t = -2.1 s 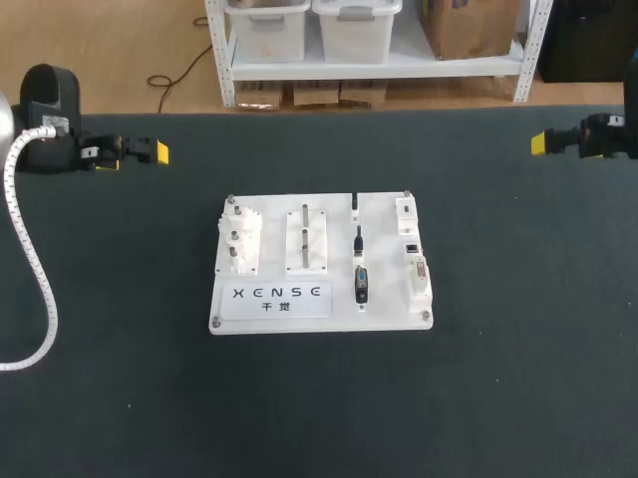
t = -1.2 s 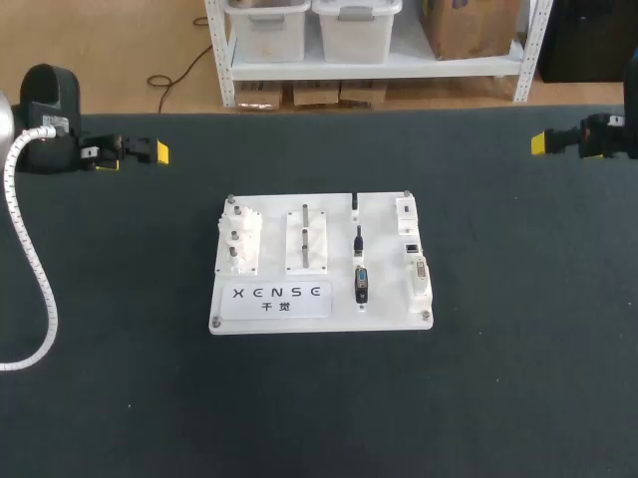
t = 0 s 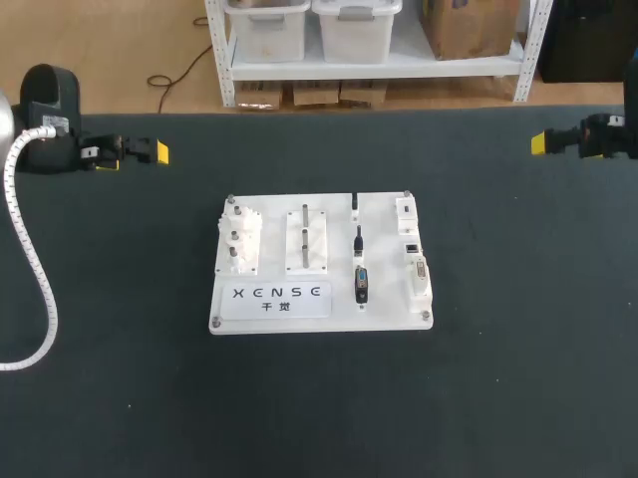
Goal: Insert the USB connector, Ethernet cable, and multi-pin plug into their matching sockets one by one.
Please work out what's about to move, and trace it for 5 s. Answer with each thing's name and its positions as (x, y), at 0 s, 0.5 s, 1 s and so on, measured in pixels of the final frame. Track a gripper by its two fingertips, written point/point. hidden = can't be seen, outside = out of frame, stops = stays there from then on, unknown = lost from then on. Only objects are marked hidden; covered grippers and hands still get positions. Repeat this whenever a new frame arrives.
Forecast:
robot's right gripper: (535, 148)/(579, 152) (535, 148)/(579, 152) (534, 147)/(578, 149) (428, 130)/(480, 127) (353, 180)/(411, 172) (339, 188)/(395, 179) (340, 191)/(396, 183) (338, 198)/(394, 195) (340, 204)/(384, 202) (354, 204)/(362, 204) (352, 193)/(358, 193)

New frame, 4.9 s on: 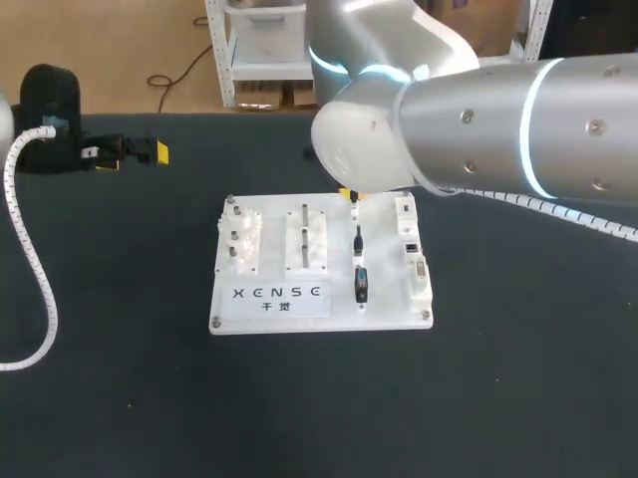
small black USB connector: (354, 196) (385, 196) hidden hidden hidden hidden (406, 202) (407, 203) (407, 203) hidden hidden
robot's right gripper: (353, 198)/(359, 197) (383, 192)/(388, 191) (403, 198)/(409, 198) (407, 202)/(413, 201) (408, 202)/(414, 201) (408, 202)/(413, 201) (405, 202)/(411, 202) (410, 209)/(416, 209) (404, 200)/(421, 199) (346, 212)/(404, 204) (343, 244)/(388, 239)

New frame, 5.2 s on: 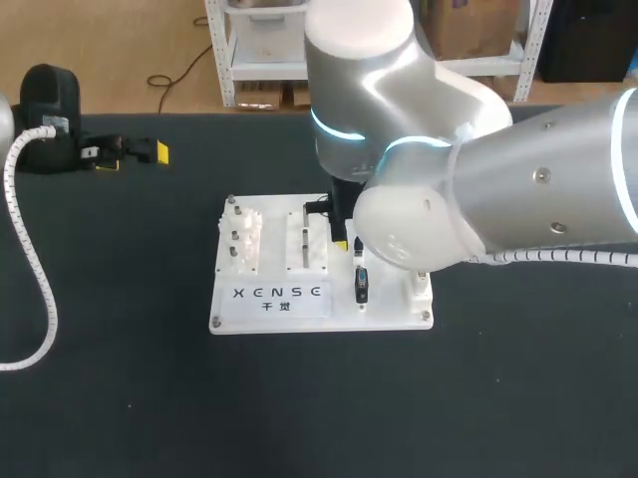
black Ethernet plug: (359, 241) (363, 232) (385, 221) (409, 226) (413, 231) (412, 233) (414, 237) (414, 240) (412, 240) hidden hidden
robot's right gripper: (349, 247)/(377, 244) (355, 237)/(364, 237) (386, 226)/(395, 225) (407, 230)/(416, 229) (411, 236)/(421, 235) (410, 238)/(419, 237) (412, 243)/(421, 242) (414, 245)/(423, 244) (380, 219)/(419, 218) (338, 265)/(401, 258) (333, 276)/(395, 269)

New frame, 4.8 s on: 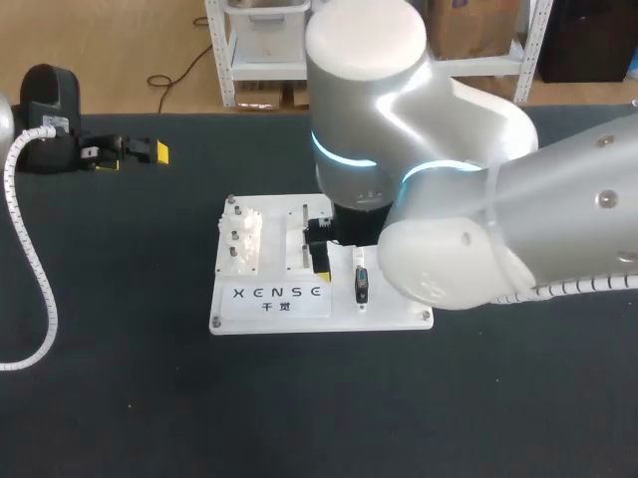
black multi-pin plug with blue insert: (361, 285) (361, 285) (361, 285) (363, 285) (369, 268) (410, 255) (423, 258) stops
robot's right gripper: (334, 278)/(397, 271) (332, 276)/(394, 269) (335, 283)/(390, 279) (360, 285)/(372, 284) (366, 268)/(377, 267) (406, 253)/(418, 253) (421, 257)/(433, 257) stops

